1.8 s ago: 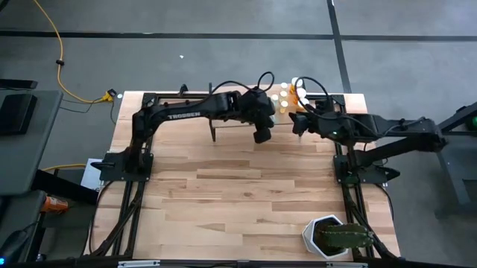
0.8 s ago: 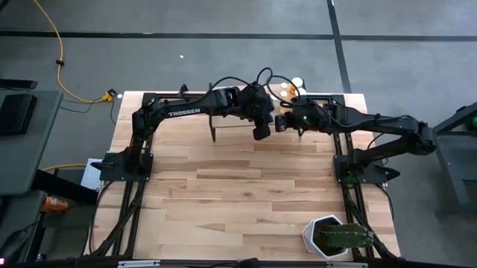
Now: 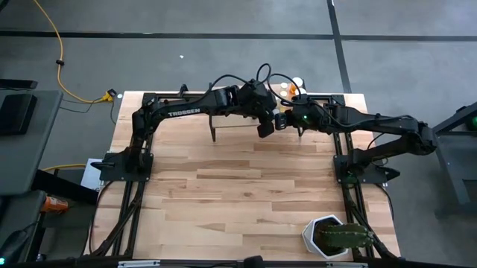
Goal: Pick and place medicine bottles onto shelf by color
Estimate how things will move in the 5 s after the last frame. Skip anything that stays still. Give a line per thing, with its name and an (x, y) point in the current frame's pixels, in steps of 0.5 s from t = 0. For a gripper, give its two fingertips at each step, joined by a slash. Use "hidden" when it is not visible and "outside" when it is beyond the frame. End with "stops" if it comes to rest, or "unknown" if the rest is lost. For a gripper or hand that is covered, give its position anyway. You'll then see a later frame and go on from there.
robot's left gripper: (277, 110)/(278, 116) (274, 106)/(276, 111) (274, 105)/(277, 110) (274, 105)/(277, 110) (274, 104)/(278, 111) (270, 94)/(275, 103) (250, 114)/(250, 114) (251, 118)/(251, 118) (253, 119)/(253, 119) (257, 113)/(257, 113) (253, 107)/(253, 107)
robot's right gripper: (278, 115)/(278, 115) (290, 113)/(290, 113) (294, 109)/(294, 109) stops

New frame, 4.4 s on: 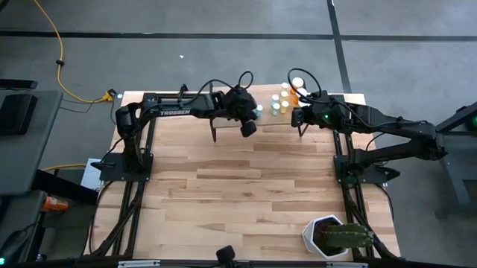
robot's left gripper: (256, 115)/(256, 115) (257, 109)/(257, 109) (239, 95)/(239, 95) (189, 117)/(189, 117) (179, 115)/(179, 115) (183, 126)/(183, 126) (179, 134)/(179, 134) (185, 142)/(185, 142) (188, 144)/(188, 144) stops
robot's right gripper: (294, 109)/(294, 109) (294, 109)/(294, 109) (291, 98)/(291, 98) (287, 108)/(287, 108) (287, 110)/(287, 110) (286, 112)/(286, 112) (286, 116)/(286, 116) (286, 122)/(286, 122) (297, 135)/(297, 135) (304, 140)/(304, 140) (299, 148)/(299, 148)

